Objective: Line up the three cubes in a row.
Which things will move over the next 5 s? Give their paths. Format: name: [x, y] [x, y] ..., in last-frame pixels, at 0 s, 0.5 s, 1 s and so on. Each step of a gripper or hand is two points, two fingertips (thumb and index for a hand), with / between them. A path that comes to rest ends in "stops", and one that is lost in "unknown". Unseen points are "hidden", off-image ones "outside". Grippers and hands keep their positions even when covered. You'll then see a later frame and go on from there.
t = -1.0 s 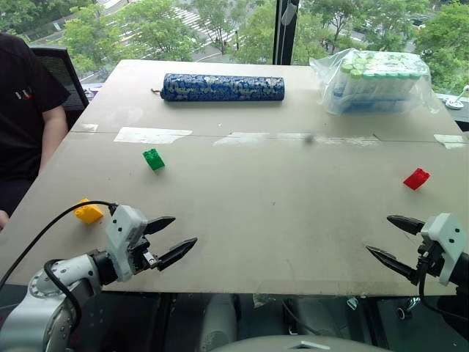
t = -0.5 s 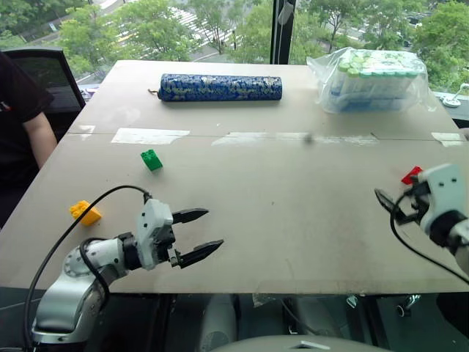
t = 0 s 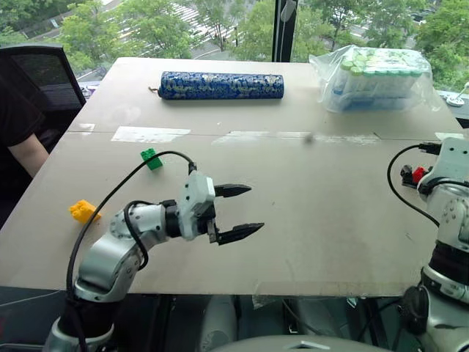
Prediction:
red toy cube: [416, 177] [417, 175] [350, 161] [302, 184] [298, 186] [299, 186] [303, 186] stops
green toy cube: [152, 159] [149, 159] [146, 161] [151, 158] [151, 158] [151, 157] [156, 155] [156, 155] [205, 156] [248, 177] [269, 184]
yellow toy cube: [85, 213] [82, 214] [78, 217] [83, 213] [83, 213] [85, 212] [89, 207] stops
left gripper: [252, 188]/[265, 224] [271, 161]/[289, 195] [250, 173]/[269, 203] [227, 182]/[245, 211] [217, 188]/[237, 215] [193, 181]/[214, 201] [148, 157]/[173, 159] [145, 154]/[167, 153] [202, 155]/[215, 161] [248, 174]/[255, 185] [270, 180]/[273, 194]
right gripper: [432, 168]/[406, 167] [427, 172]/[409, 173] [354, 159]/[341, 168] [301, 177]/[299, 194] [296, 177]/[295, 196] [297, 174]/[295, 202] [307, 173]/[298, 206] [317, 171]/[304, 206] [335, 181]/[319, 213] [351, 191]/[332, 223] [366, 199]/[347, 231]
human hand: outside outside outside [11, 210]/[4, 219] [10, 212]/[3, 222] [9, 214]/[1, 225] [14, 211]/[1, 229] [16, 207]/[2, 227] [18, 204]/[3, 225] [20, 201]/[4, 224] [21, 199]/[4, 224]

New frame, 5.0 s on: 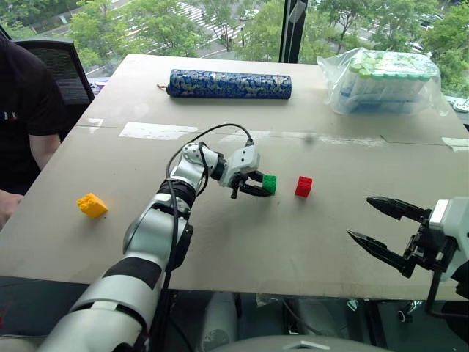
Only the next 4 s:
green toy cube: [269, 184] [271, 180] [269, 182] [259, 183] [270, 182] stops
yellow toy cube: [92, 205] [94, 205] [94, 205] [78, 215] [95, 203] [96, 202] [165, 183] [214, 178] [231, 180]
left gripper: [270, 180]/[273, 194] [272, 176]/[274, 190] [272, 171]/[273, 196] [207, 139]/[221, 160] [53, 180]/[91, 175] [83, 203]/[115, 199] [158, 184]/[175, 187] [210, 175]/[217, 186] [229, 175]/[231, 188]
right gripper: [366, 199]/[347, 231] [369, 202]/[350, 235] [370, 204]/[350, 236] [337, 157]/[325, 198] [298, 162]/[299, 201] [298, 162]/[300, 200] [319, 170]/[315, 205] [338, 175]/[329, 209] [349, 176]/[336, 209]
human hand: [21, 199]/[4, 224] [19, 203]/[3, 226] [17, 206]/[2, 228] outside [10, 213]/[2, 226] [22, 199]/[10, 214] [9, 209]/[4, 225] [4, 205]/[5, 223] [9, 192]/[13, 207]

